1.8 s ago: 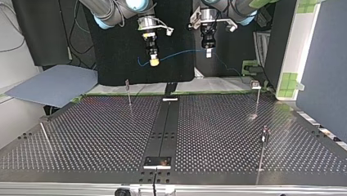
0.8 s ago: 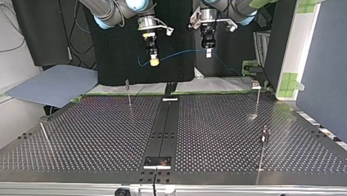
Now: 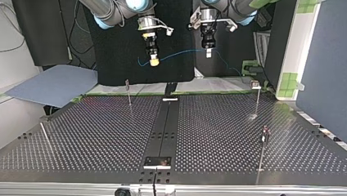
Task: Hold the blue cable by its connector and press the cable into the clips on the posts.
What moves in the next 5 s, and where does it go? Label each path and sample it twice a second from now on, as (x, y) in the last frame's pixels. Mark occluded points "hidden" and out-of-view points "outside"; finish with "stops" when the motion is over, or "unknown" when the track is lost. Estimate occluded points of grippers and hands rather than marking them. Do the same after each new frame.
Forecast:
blue cable: (200, 51) (200, 51) (200, 51) (200, 51) (201, 47) (201, 46) (201, 45) (202, 45) (204, 46) (206, 51) (207, 58)
robot's left gripper: (209, 56) (209, 56) (209, 56) (209, 56) (208, 50) (208, 49) (208, 49) (207, 49) (210, 53) (212, 57) (217, 64)
robot's right gripper: (155, 62) (155, 62) (155, 62) (155, 62) (155, 62) (155, 62) (154, 57) (155, 52) (161, 55) (167, 65) (163, 75)

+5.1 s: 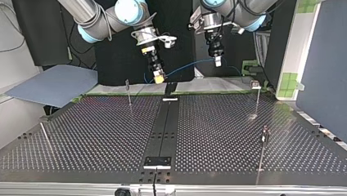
blue cable: (207, 60) (210, 66) (215, 72) (220, 81) (223, 92) (229, 103) (236, 110) (236, 114) (237, 116) (238, 120) (239, 125)
robot's left gripper: (218, 65) (226, 74) (231, 79) (241, 89) (253, 101) (272, 116) (292, 129) (287, 132) (289, 137) (292, 144) (294, 154)
robot's right gripper: (161, 78) (161, 90) (170, 93) (179, 100) (185, 109) (187, 116) (190, 120) (189, 122) (188, 123) (186, 124) (188, 129)

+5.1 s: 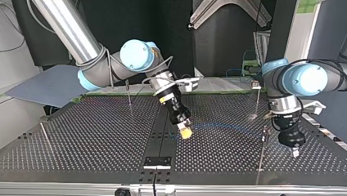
blue cable: (240, 126) (239, 133) stops
robot's left gripper: (296, 155) (291, 157) (290, 158) (290, 153) (282, 143) (274, 120) (280, 119) (283, 114) (274, 120) stops
robot's right gripper: (188, 131) (183, 146) (180, 149) (182, 146) stops

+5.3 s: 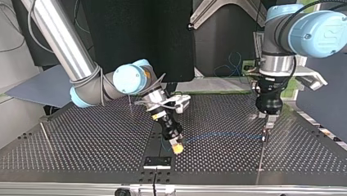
blue cable: (239, 133) (239, 133) (239, 133) (239, 133) (239, 133) (239, 134) (239, 135) (239, 136) (237, 128) (236, 119) (234, 113)
robot's left gripper: (268, 121) (253, 128) (253, 140) (248, 143) (249, 146) (251, 148) (249, 147) (250, 146) (242, 140) (227, 129) (207, 120)
robot's right gripper: (180, 146) (180, 146) (180, 146) (180, 146) (180, 146) (180, 146) (180, 146) (179, 146) (174, 135) (168, 124) (161, 113)

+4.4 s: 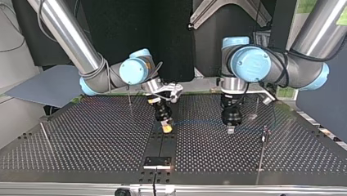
blue cable: (236, 120) (234, 114) (232, 108) (232, 105) (231, 103) (230, 101) (229, 102) (226, 103) (224, 102) (223, 99) (222, 95)
robot's left gripper: (231, 132) (211, 123) (197, 106) (195, 98) (191, 88) (186, 84) (177, 78) (164, 70) (158, 67) (153, 66) (150, 71)
robot's right gripper: (169, 126) (163, 115) (156, 107) (150, 99) (147, 90) (143, 74) (135, 59) (127, 59) (121, 66) (120, 71) (112, 71)

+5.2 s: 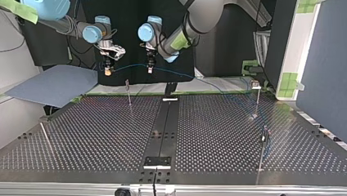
blue cable: (221, 94) (221, 97) (220, 101) (219, 104) (218, 107) (216, 108) stops
robot's left gripper: (151, 72) (151, 79) (154, 85) (153, 88) (152, 88) (150, 89) (148, 89) (148, 88) (147, 89) stops
robot's right gripper: (110, 71) (109, 76) (104, 80) (101, 82) (95, 84) (90, 86) (88, 87) (89, 87) (91, 86) (90, 88) (90, 91)

